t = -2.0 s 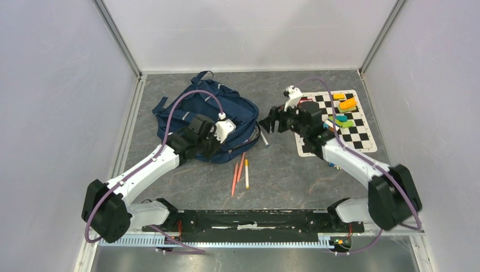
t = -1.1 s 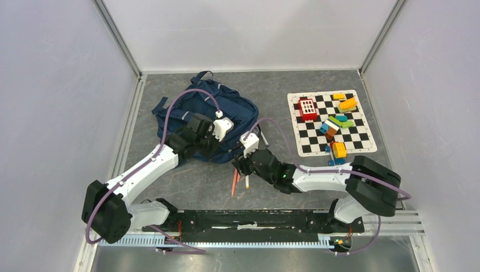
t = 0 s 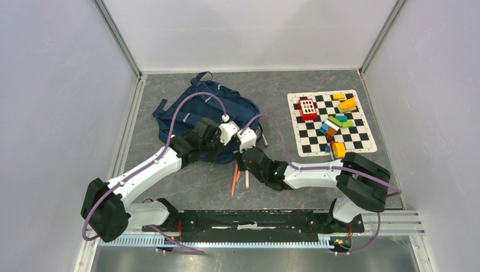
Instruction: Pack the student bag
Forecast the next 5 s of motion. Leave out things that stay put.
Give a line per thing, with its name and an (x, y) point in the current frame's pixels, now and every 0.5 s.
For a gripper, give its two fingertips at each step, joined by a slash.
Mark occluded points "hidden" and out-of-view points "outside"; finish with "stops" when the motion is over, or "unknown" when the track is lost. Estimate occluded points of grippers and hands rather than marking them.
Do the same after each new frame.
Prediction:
navy blue backpack: (209, 121) (212, 124) (214, 125) (213, 125) (213, 125) (212, 125) (212, 127) (204, 132) (193, 137) stops
robot's left gripper: (219, 151)/(219, 151) (227, 154)/(229, 157) (227, 157)/(229, 161) (227, 158)/(227, 158) (218, 146)/(232, 164) (240, 138)/(254, 155) (248, 147)/(248, 147) (227, 153)/(227, 153) (212, 144)/(222, 156) (229, 135)/(245, 150) (235, 148)/(238, 151)
robot's right gripper: (236, 153)/(236, 153) (248, 158)/(248, 158) (252, 162)/(252, 162) (268, 145)/(268, 145) (262, 143)/(262, 143) (262, 147)/(262, 147) (266, 147)/(266, 147) (259, 134)/(259, 134) (246, 141)/(246, 141) stops

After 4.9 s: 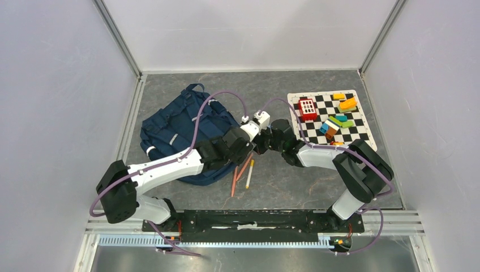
navy blue backpack: (191, 137) (189, 140) (187, 143) (186, 140) (187, 136) (188, 134) (188, 133) (192, 124) (204, 100) (212, 91) (192, 116)
robot's left gripper: (230, 143)/(242, 153) (235, 155)/(235, 155) (219, 166)/(219, 166) (209, 155)/(209, 155) (206, 123)/(206, 123) (204, 119)/(204, 119) (204, 118)/(204, 118) (203, 117)/(203, 117) (205, 85)/(205, 85) (197, 82)/(197, 82) (167, 131)/(174, 130)
robot's right gripper: (247, 143)/(247, 143) (248, 143)/(248, 143) (237, 130)/(237, 130) (232, 128)/(234, 126) (242, 129)/(253, 118) (227, 155)/(236, 150) (208, 152)/(217, 149) (208, 147)/(208, 146) (221, 104)/(221, 104) (227, 82)/(227, 82) (199, 118)/(199, 118)

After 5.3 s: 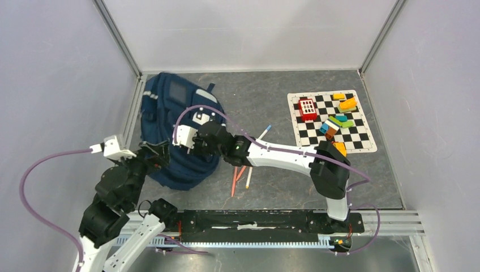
navy blue backpack: (181, 131) (180, 143) (179, 149) (179, 149) (179, 148) (184, 146) (192, 143) (197, 141) stops
orange pen: (234, 180) (234, 180) (234, 180) (234, 180) (234, 180) (237, 180) (241, 180) stops
robot's left gripper: (147, 147)/(167, 140) (146, 150)/(169, 144) (173, 146)/(196, 150) (188, 145)/(207, 157) (198, 149)/(209, 161) (214, 153)/(214, 153) (233, 130)/(233, 130) (225, 126)/(238, 131) (218, 137)/(231, 145) (212, 132)/(219, 136) (211, 133)/(211, 133)
robot's right gripper: (193, 139)/(193, 139) (190, 147)/(195, 133) (222, 141)/(238, 125) (248, 160)/(264, 152) (253, 171)/(268, 164) (258, 173)/(273, 166) (270, 174)/(286, 170) (267, 172)/(283, 167) (264, 173)/(281, 167) (252, 178)/(268, 171) (246, 182)/(261, 174)

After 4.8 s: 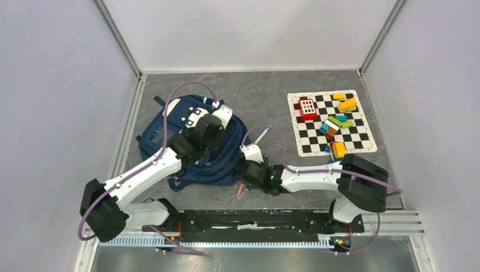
white marker with yellow cap: hidden hidden hidden hidden hidden (261, 162) (248, 148) (236, 151) hidden hidden hidden
robot's right gripper: (247, 180)/(262, 173) (257, 182)/(270, 176) (264, 180)/(271, 177) (267, 182)/(268, 181) (277, 182)/(277, 182) (269, 177)/(269, 177) (259, 166)/(259, 166) (245, 158)/(245, 158) (231, 150)/(231, 150) (214, 141)/(214, 141) (214, 141)/(222, 140)

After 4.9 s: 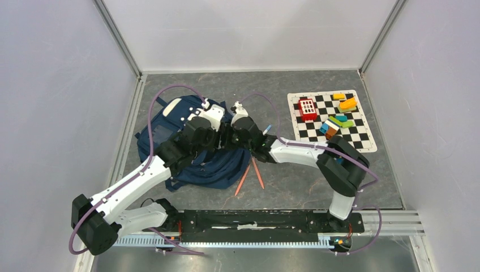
orange pen: (258, 174) (258, 174) (258, 174) hidden hidden hidden hidden hidden (245, 181) (244, 181) (248, 180)
robot's right gripper: (211, 141)/(218, 141) (254, 154)/(263, 151) (268, 178)/(275, 174) (259, 180)/(266, 176) (261, 181)/(262, 180) (257, 171)/(257, 171) (250, 171)/(250, 171) (251, 183)/(261, 179) (245, 182)/(257, 178) (242, 181)/(255, 177) (246, 181)/(258, 177)

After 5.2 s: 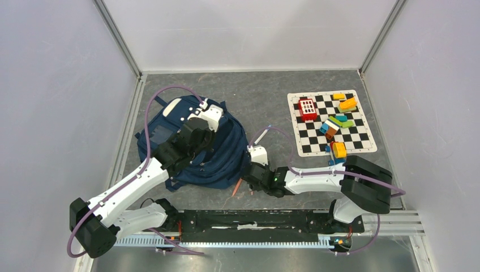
orange pen: (251, 180) (254, 179) (259, 176) (242, 163) hidden hidden hidden hidden hidden hidden hidden
robot's right gripper: (250, 181)/(261, 178) (250, 179)/(253, 178) (267, 180)/(267, 180) (240, 162)/(240, 162) (224, 142)/(224, 142) (209, 133)/(217, 133) (224, 144)/(233, 142) (251, 177)/(261, 174) (238, 190)/(247, 184) (245, 191)/(251, 187) (255, 191)/(255, 191)

